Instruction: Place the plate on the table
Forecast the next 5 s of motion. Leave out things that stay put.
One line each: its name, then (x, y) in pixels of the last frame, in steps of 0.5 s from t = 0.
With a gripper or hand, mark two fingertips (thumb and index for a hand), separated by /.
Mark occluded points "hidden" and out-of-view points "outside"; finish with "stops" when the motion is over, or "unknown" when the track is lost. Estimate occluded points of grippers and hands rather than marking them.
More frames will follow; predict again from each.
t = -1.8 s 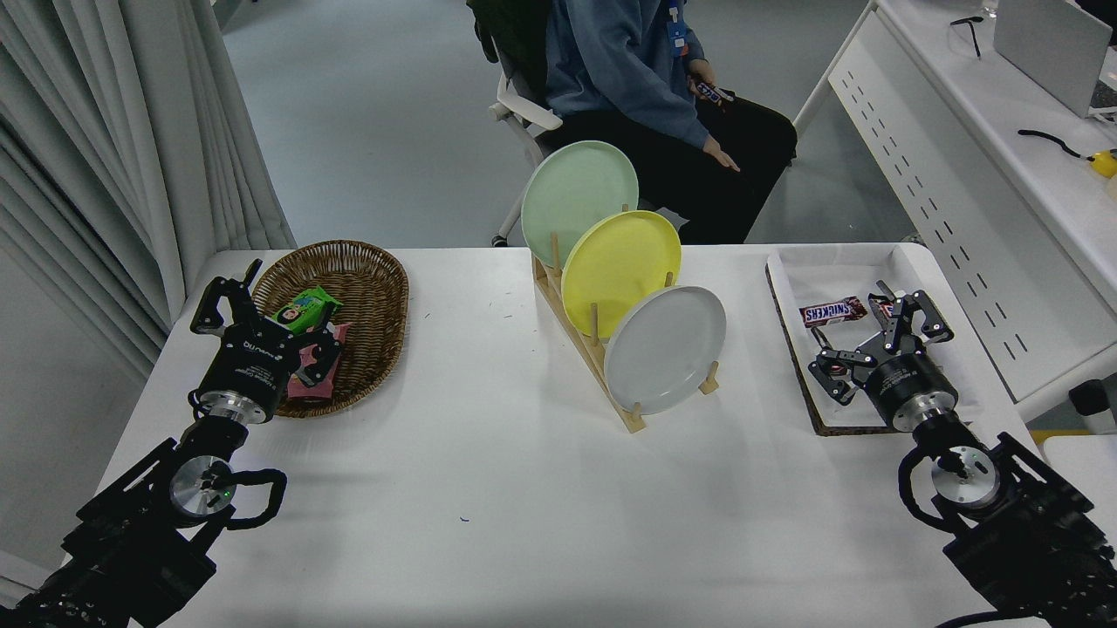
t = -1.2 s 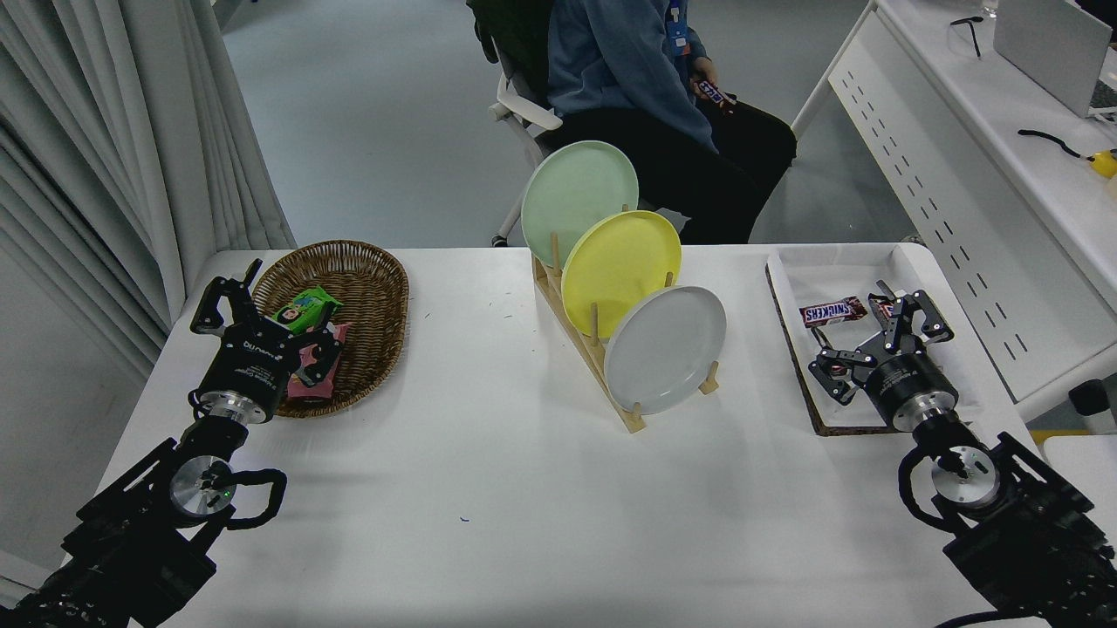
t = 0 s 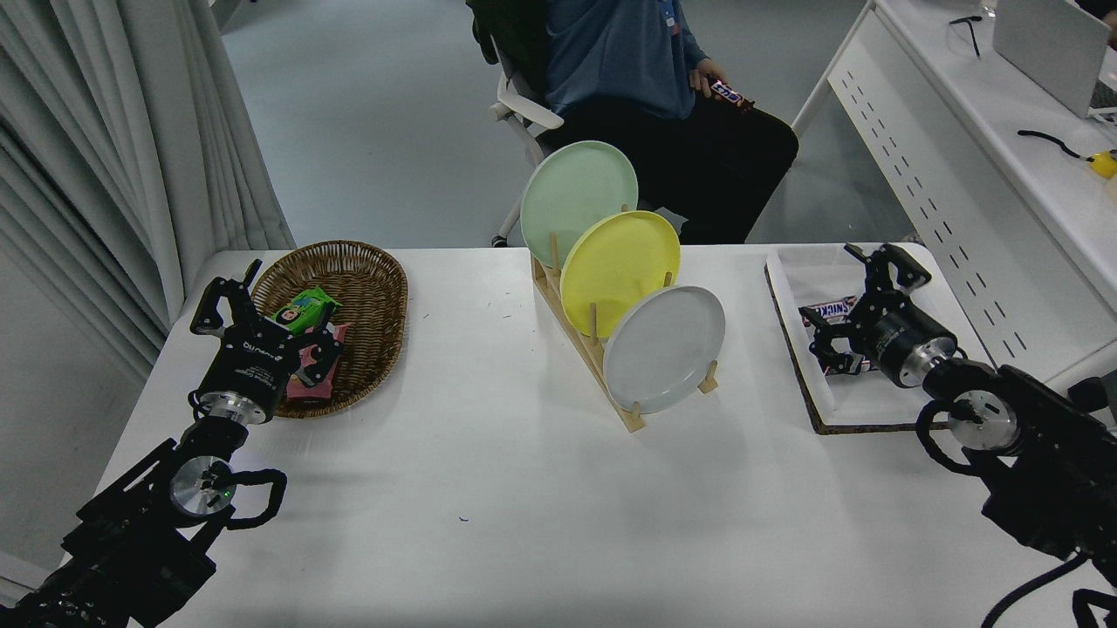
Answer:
Snickers bar: (728, 94) (728, 96) (726, 96) (724, 103) (688, 123) (666, 142) (688, 151) (699, 129) (731, 101) (726, 5) (658, 143)
left hand: outside outside outside (689, 136)/(698, 155) (682, 144)/(691, 166) (675, 153)/(683, 174) (675, 165)/(671, 175) (672, 172)/(675, 183) (670, 178)/(677, 190) stops
right hand: (707, 85)/(724, 85) (710, 85)/(726, 85) (709, 85)/(726, 85) (707, 93)/(724, 93) (677, 113)/(692, 118) (660, 129)/(675, 137) (685, 130)/(700, 135) (690, 114)/(701, 119) (714, 94)/(724, 92) (719, 9)/(737, 7) (654, 130)/(668, 140)
robot's right gripper: (853, 244)/(813, 302) (823, 237)/(800, 303) (783, 246)/(774, 318) (740, 237)/(742, 309) (717, 230)/(726, 300) (673, 247)/(677, 317) (663, 259)/(664, 311) (663, 254)/(662, 300) (658, 272)/(658, 304) (662, 266)/(662, 296) (674, 258)/(675, 286)

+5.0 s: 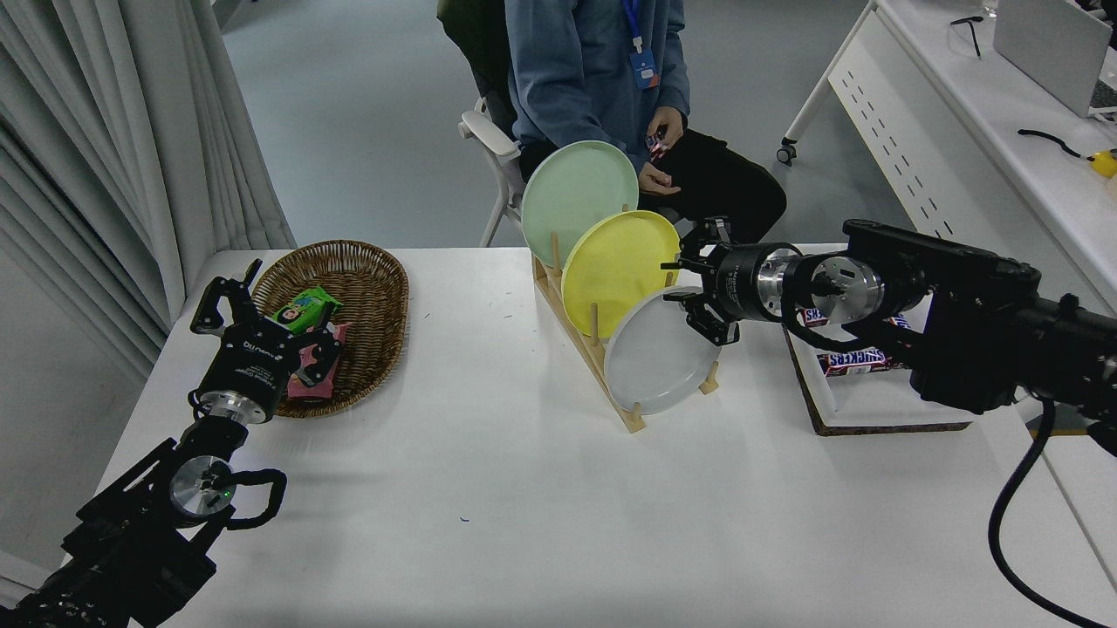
grey plate: (665, 349) (666, 347) (666, 346) (665, 349) (665, 349) (665, 349) (665, 349) (664, 348) (679, 318) (697, 276) (657, 298)
Snickers bar: (656, 147) (668, 150) (677, 153) (678, 151) (668, 113) (666, 121) (671, 131) (678, 132) (684, 134) hidden (667, 169)
left hand: (670, 176)/(681, 190) (672, 173)/(677, 184) (673, 171)/(674, 180) (672, 168)/(673, 178) (657, 131)/(661, 137) (667, 130)/(668, 137) (673, 129)/(673, 142) (675, 130)/(673, 144) (672, 153)/(671, 165) (662, 174)/(667, 187) (660, 180)/(660, 193)
right hand: (653, 133)/(667, 143) (671, 134)/(683, 142) (686, 134)/(696, 141) (687, 135)/(697, 142) (688, 136)/(700, 145) (679, 129)/(685, 141) (680, 123)/(684, 136) (683, 121)/(692, 132) (684, 122)/(702, 131) outside (663, 147)/(674, 152)
robot's right gripper: (674, 258)/(676, 286) (684, 257)/(686, 281) (688, 259)/(689, 277) (686, 265)/(688, 285) (675, 269)/(678, 289) (669, 273)/(671, 285) (669, 275)/(670, 285) (666, 279)/(666, 280) (685, 249)/(685, 249) (716, 200)/(716, 200) (697, 224)/(697, 224)

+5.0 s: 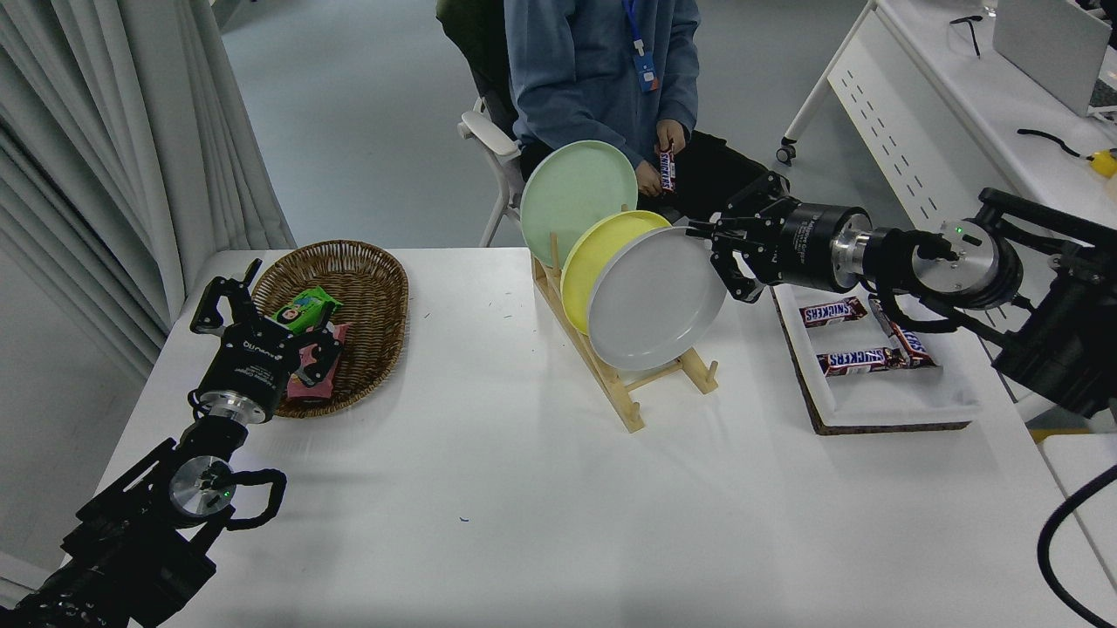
grey plate: (656, 298) (620, 331) (578, 374) (540, 429) (524, 467) (518, 486) (516, 502) (520, 509) (530, 510) (538, 513) (541, 516)
Snickers bar: (667, 169) (666, 170) (666, 173) (666, 173) (665, 169) (668, 167) (680, 159) (695, 153) (710, 151) (719, 150) hidden
left hand: (660, 180)/(660, 194) (661, 182)/(665, 205) (664, 179)/(671, 204) (668, 171)/(670, 189) (669, 173)/(669, 186) (669, 174)/(667, 186) (681, 176)/(674, 189) (697, 177)/(688, 192) (733, 212)/(723, 224) (745, 216)/(737, 228) (703, 116)/(696, 123)
right hand: (663, 147)/(674, 152) (664, 151)/(673, 161) (665, 156)/(672, 168) (664, 158)/(672, 170) (663, 157)/(672, 168) (670, 154)/(677, 165) (681, 142)/(690, 154) (697, 133)/(707, 145) (716, 146)/(719, 160) (708, 143)/(704, 157) (681, 129)/(674, 140)
robot's right gripper: (698, 224)/(698, 224) (675, 232)/(675, 232) (621, 286)/(621, 286) (594, 356)/(594, 356) (580, 410)/(580, 410) (585, 439)/(585, 439) (582, 463)/(582, 463) (589, 470)/(589, 470) (611, 462)/(584, 481) (626, 448)/(580, 487) (574, 372)/(537, 428)

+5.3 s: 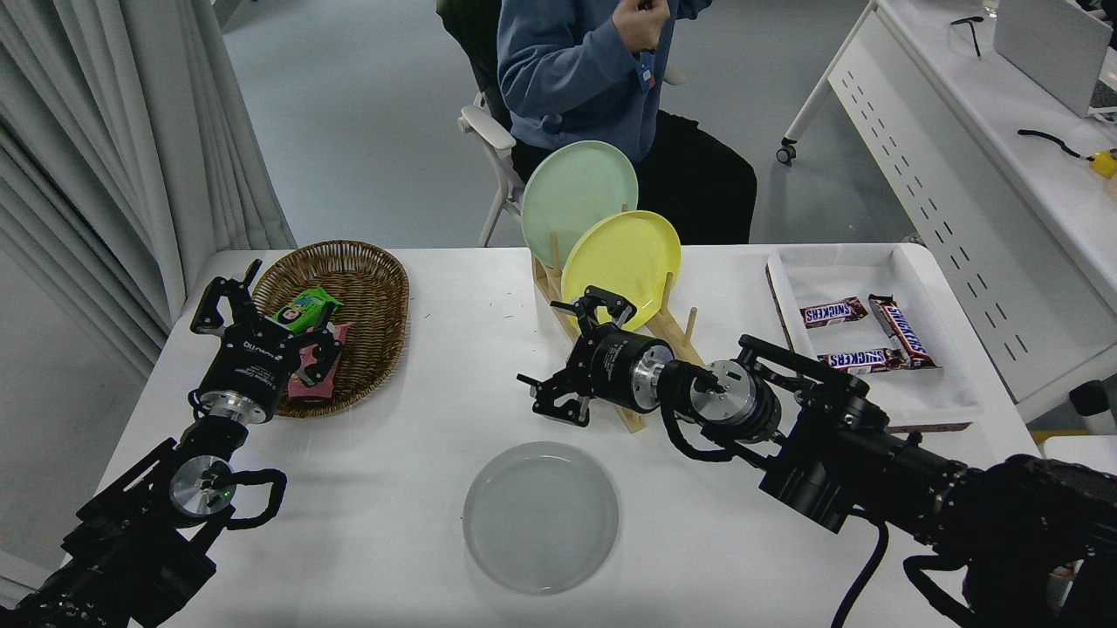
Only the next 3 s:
left hand: (661, 5)/(651, 2) outside outside (640, 23)/(649, 22) (645, 88)/(650, 98) stops
robot's right gripper: (559, 313)/(527, 379) (660, 213)/(616, 275) (793, 184)/(734, 236) (856, 237)/(788, 278) (853, 292)/(785, 323) (846, 299)/(778, 329) (845, 286)/(776, 316)

